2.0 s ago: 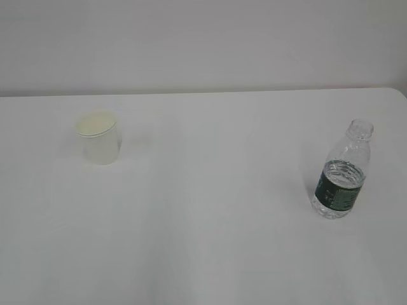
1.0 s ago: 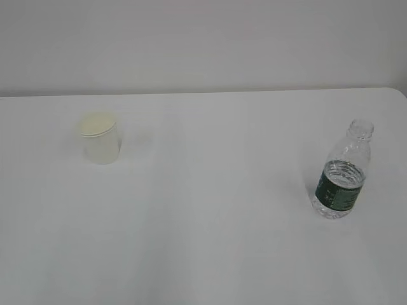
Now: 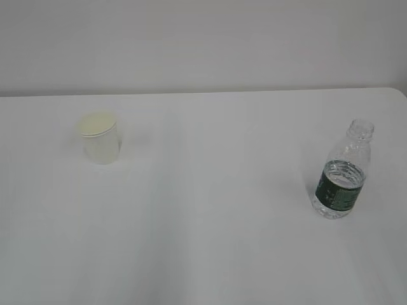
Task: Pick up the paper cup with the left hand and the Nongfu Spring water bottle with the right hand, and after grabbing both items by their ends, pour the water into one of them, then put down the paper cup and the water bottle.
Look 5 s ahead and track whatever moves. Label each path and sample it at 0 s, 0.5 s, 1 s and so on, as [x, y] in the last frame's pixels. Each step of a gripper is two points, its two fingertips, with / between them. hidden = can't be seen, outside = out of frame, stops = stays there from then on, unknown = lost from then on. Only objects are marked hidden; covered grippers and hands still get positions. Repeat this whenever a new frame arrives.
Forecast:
robot's left gripper: outside outside outside outside outside outside outside outside/[29, 175] outside/[18, 197] outside/[30, 194] outside/[31, 188]
robot's right gripper: outside outside outside outside outside [404, 104]/outside [373, 166]/outside [369, 178]/outside [359, 191]/[398, 181] [345, 205]/[381, 194] [352, 211]/[389, 201]

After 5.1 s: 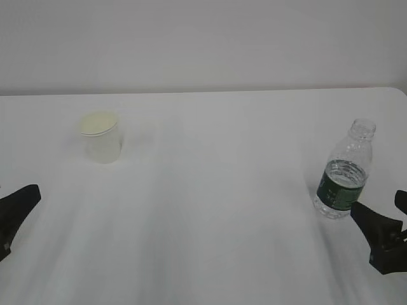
clear water bottle with green label: [342, 173] [342, 173] [342, 173] [342, 173] [342, 173] [342, 173] [342, 173] [342, 172] [341, 170] [342, 167] [352, 160]
robot's left gripper: outside/[32, 188] [6, 187]/[38, 195] [29, 212]/[60, 223] [36, 190]/[67, 199] [38, 176]/[69, 183] [36, 173]/[67, 179] stops
robot's right gripper: [353, 211]/[390, 200] [358, 211]/[396, 198] [352, 223]/[388, 211] [343, 215]/[379, 203] [333, 207]/[367, 197] [325, 196]/[358, 188] [319, 190]/[351, 182] [311, 186]/[342, 179] [314, 186]/[337, 180] [315, 186]/[337, 180] [323, 175]/[347, 168]

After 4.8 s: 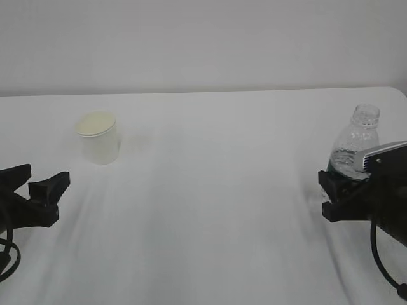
clear water bottle with green label: [350, 161] [357, 158] [360, 157] [358, 157] [357, 157] [355, 158] [353, 159] stops
robot's left gripper: [33, 171]/[65, 177] [42, 173]/[73, 178] [60, 166]/[89, 172] [71, 167]/[99, 172] [69, 156]/[95, 161] [69, 144]/[93, 150] [75, 160]/[98, 165] [77, 149]/[103, 154] [89, 140]/[113, 144] [94, 131]/[118, 135] [96, 130]/[116, 133]
robot's right gripper: [320, 178]/[344, 170] [328, 173]/[353, 165] [330, 172]/[355, 164] [327, 173]/[352, 165] [327, 173]/[352, 165] [325, 174]/[349, 165] [322, 175]/[346, 166] stops

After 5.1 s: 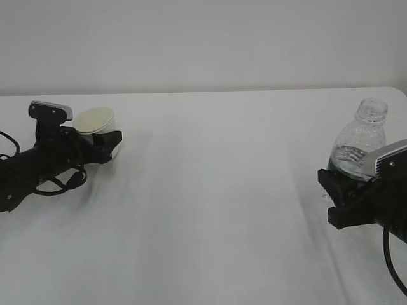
white paper cup: [98, 133] [111, 129] [132, 126] [174, 136] [218, 158] [221, 165] [221, 168] [220, 169] [220, 169] [224, 171] [232, 176]
clear water bottle with green label: [352, 159] [352, 159] [351, 159] [350, 160] [346, 155] [333, 140] [318, 129] [303, 123] [292, 129] [288, 129] [284, 129]
robot's left gripper: [99, 130]/[119, 135] [118, 127]/[135, 135] [133, 123]/[146, 134] [184, 130]/[196, 146] [233, 154]/[244, 176] [233, 159]/[243, 182] [229, 163]/[240, 186] [229, 163]/[240, 186] [229, 163]/[240, 186] [233, 166]/[242, 190] [248, 180]/[256, 208]
robot's right gripper: [321, 176]/[345, 166] [321, 176]/[345, 166] [320, 176]/[344, 166] [320, 176]/[344, 166] [315, 173]/[338, 163] [306, 158]/[328, 147] [291, 148]/[311, 134] [283, 142]/[301, 125] [271, 149]/[287, 129] [271, 145]/[285, 123] [265, 141]/[278, 117]

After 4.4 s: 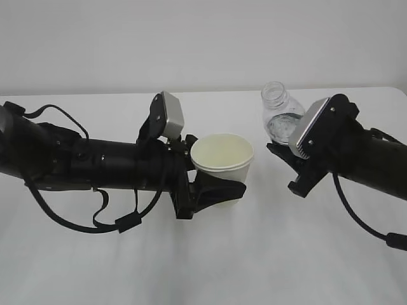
white paper cup: [222, 170] [230, 175] [237, 179] [236, 182] [236, 185] [236, 184] [235, 181] stops
clear water bottle with green label: [289, 130] [285, 129] [282, 127] [285, 122] [288, 117] [289, 114] [291, 112] [294, 108] [293, 107] [294, 104] [293, 101]
robot's left gripper: [232, 164]/[242, 187] [244, 176]/[251, 203] [249, 171]/[259, 197] [252, 170]/[261, 196] [249, 180]/[257, 208] [248, 180]/[256, 208] [244, 176]/[253, 201] [244, 177]/[253, 202] [245, 175]/[255, 200] stops
robot's right gripper: [272, 147]/[286, 125] [267, 142]/[280, 119] [255, 137]/[267, 111] [259, 129]/[270, 103] [264, 119]/[276, 93] [265, 118]/[276, 92] [267, 117]/[278, 91] [276, 112]/[287, 86] [276, 112]/[286, 86] [276, 107]/[286, 81] [277, 104]/[286, 78]

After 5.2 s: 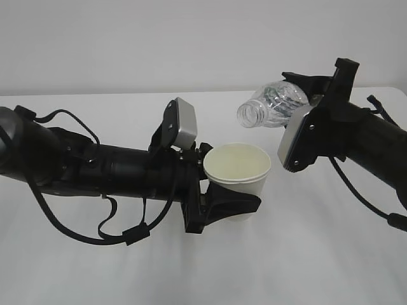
robot's right gripper: [277, 104]/[286, 78] [277, 101]/[286, 74] [277, 99]/[286, 73] [278, 99]/[286, 72] [278, 98]/[286, 72] stops

